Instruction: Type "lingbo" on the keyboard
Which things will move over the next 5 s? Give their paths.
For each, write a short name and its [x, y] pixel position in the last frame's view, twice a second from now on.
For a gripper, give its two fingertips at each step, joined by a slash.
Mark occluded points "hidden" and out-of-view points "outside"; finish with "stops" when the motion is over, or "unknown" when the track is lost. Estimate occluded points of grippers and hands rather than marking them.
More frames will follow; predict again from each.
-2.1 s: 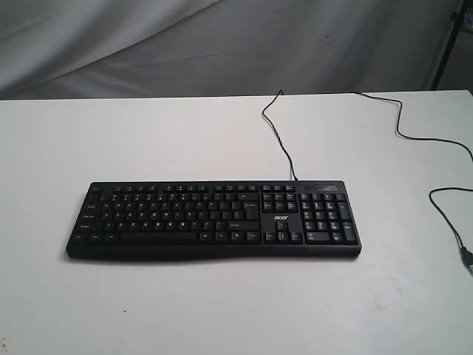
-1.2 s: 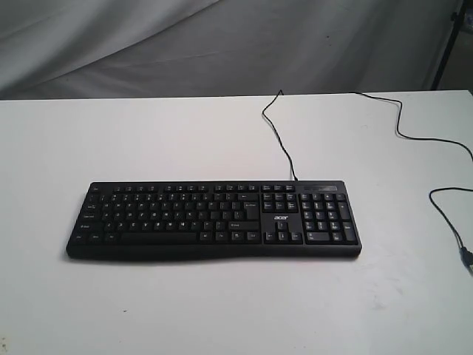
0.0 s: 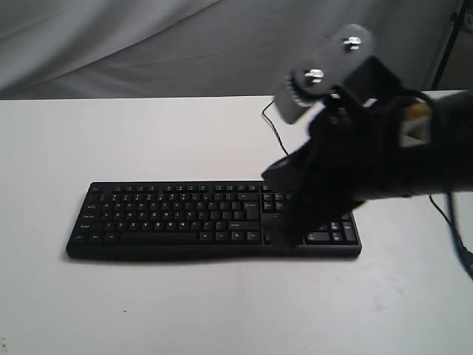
robot's right gripper: [268, 178]/[268, 178] [185, 193]/[185, 193] [170, 196]/[170, 196] [186, 199]/[186, 199] [196, 206]/[196, 206] [198, 210]/[198, 210] [197, 206]/[197, 206] [199, 211]/[199, 211] [188, 191]/[188, 191] [184, 192]/[184, 192] [183, 191]/[183, 191]

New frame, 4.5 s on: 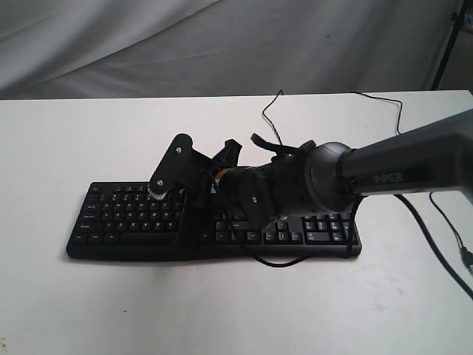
robot's right gripper: [184, 192]/[184, 192] [183, 191]/[183, 191] [183, 191]/[183, 191] [187, 202]/[187, 202] [183, 189]/[183, 189] [162, 209]/[162, 209] [162, 214]/[162, 214] [163, 215]/[163, 215] [166, 224]/[166, 224] [163, 216]/[163, 216] [143, 195]/[143, 195]

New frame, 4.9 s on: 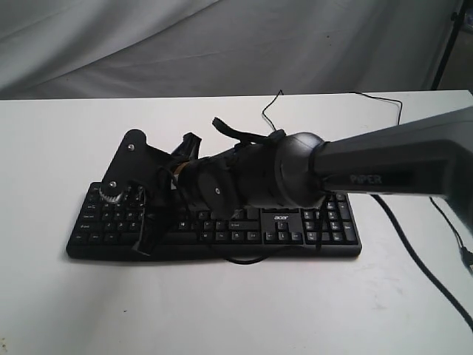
robot's right gripper: [146, 196]/[146, 196] [147, 208]/[147, 208] [148, 210]/[148, 210] [150, 213]/[150, 213] [150, 203]/[150, 203] [156, 209]/[156, 209] [151, 217]/[151, 217] [153, 220]/[153, 220] [153, 220]/[153, 220] [183, 187]/[183, 187] [194, 186]/[194, 186]

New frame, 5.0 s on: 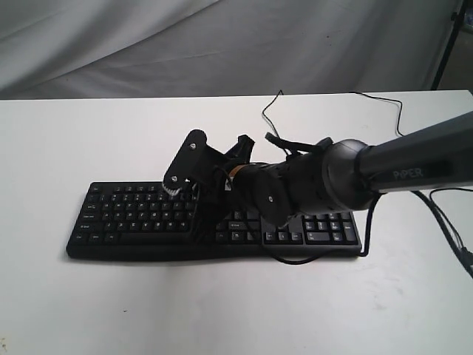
robot's right gripper: [194, 186]/[194, 186] [196, 193]/[196, 193] [198, 200]/[198, 200] [193, 178]/[193, 178] [237, 128]/[237, 128] [356, 132]/[356, 132] [384, 153]/[384, 153] outside outside outside outside

